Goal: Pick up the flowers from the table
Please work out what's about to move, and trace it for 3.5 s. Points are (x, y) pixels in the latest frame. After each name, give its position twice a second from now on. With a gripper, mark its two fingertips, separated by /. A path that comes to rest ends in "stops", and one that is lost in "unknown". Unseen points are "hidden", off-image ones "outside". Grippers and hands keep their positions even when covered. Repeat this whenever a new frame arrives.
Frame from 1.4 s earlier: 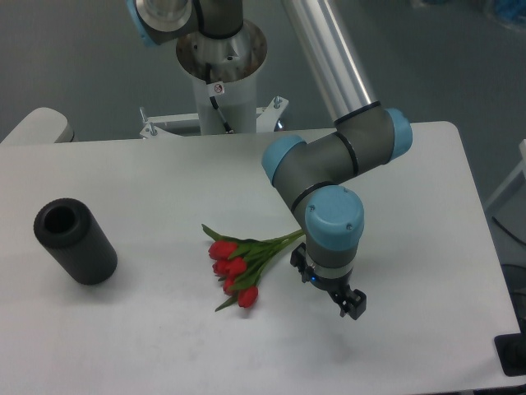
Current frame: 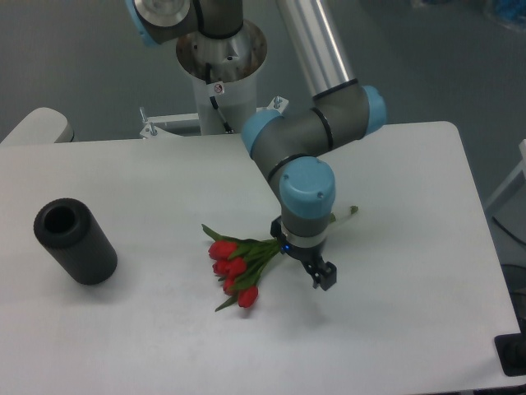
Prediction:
bunch of red tulips: (261, 255) (261, 255) (261, 255) (265, 257) (279, 266) (299, 286) (316, 305) (317, 307)
gripper: (317, 283)/(287, 251) (301, 266)/(273, 234) (290, 263)/(264, 232) (281, 253)/(275, 246) (290, 253)/(290, 253) (312, 277)/(312, 277) (331, 297)/(331, 297) (331, 297)/(331, 297)

